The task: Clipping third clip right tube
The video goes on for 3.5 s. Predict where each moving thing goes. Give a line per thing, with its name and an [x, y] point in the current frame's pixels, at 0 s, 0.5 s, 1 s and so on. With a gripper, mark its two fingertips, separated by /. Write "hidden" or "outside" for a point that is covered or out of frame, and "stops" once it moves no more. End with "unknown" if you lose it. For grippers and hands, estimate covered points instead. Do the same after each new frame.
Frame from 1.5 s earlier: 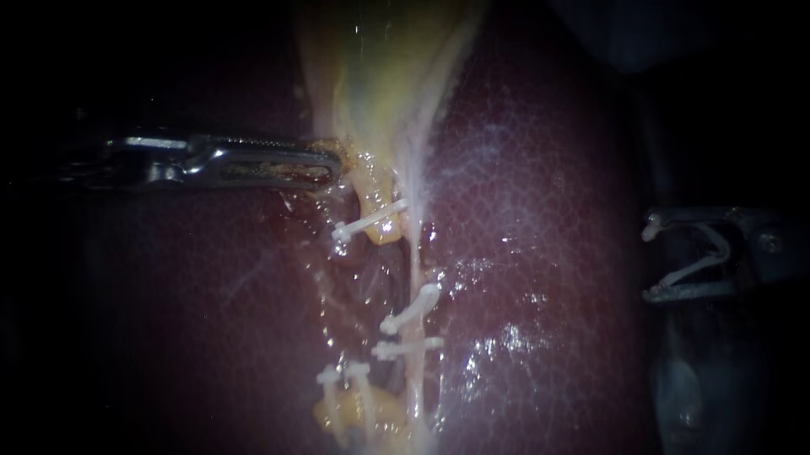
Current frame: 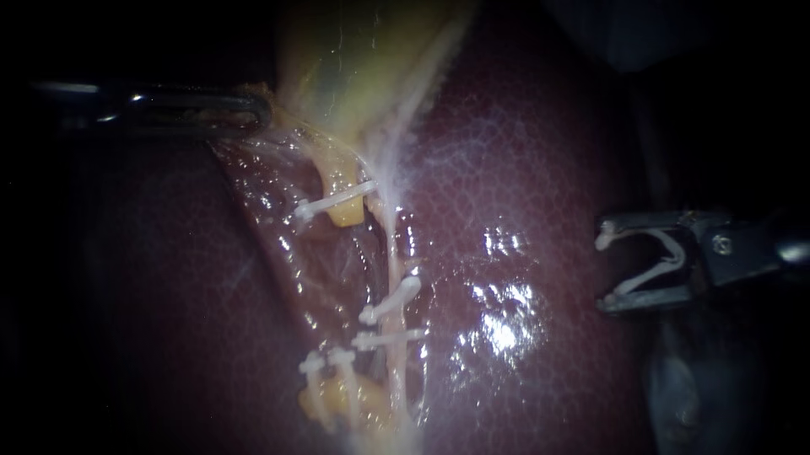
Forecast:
white surgical clip: [643, 263] [554, 250] [490, 225] [453, 227] [419, 239] [395, 242] [390, 234] [390, 227]
right gripper: [600, 224]/[600, 305] [511, 219]/[502, 298] [455, 202]/[440, 266] [423, 212]/[405, 261] [387, 229]/[376, 272] [356, 238]/[353, 276] [344, 236]/[345, 267] [340, 233]/[343, 260]

